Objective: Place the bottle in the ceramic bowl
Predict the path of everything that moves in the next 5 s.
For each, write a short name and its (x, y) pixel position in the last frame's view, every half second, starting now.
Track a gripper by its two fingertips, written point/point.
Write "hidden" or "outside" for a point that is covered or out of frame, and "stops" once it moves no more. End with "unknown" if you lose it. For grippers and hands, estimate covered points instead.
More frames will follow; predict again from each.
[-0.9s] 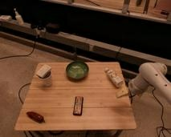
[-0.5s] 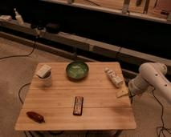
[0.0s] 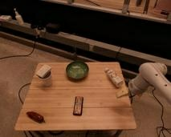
small white plastic bottle: (114, 78) (114, 78) (114, 78) (114, 78) (114, 78) (114, 78) (114, 78) (114, 78) (114, 78) (111, 76) (108, 69)
robot's right gripper: (136, 100)/(119, 99) (136, 100)/(119, 99) (136, 100)/(119, 99) (136, 92)/(119, 95) (131, 82)/(117, 87) (131, 81)/(117, 86) (125, 76)/(112, 83) (118, 75)/(106, 82) (119, 77)/(109, 83) (112, 79)/(109, 81) (108, 70)/(108, 70)

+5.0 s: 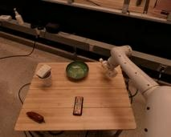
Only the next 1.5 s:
small white plastic bottle: (108, 69) (95, 60) (81, 52) (81, 65)
robot's right gripper: (108, 70)/(108, 70) (98, 54)/(98, 55) (83, 57)/(83, 57) (83, 71)/(83, 71)

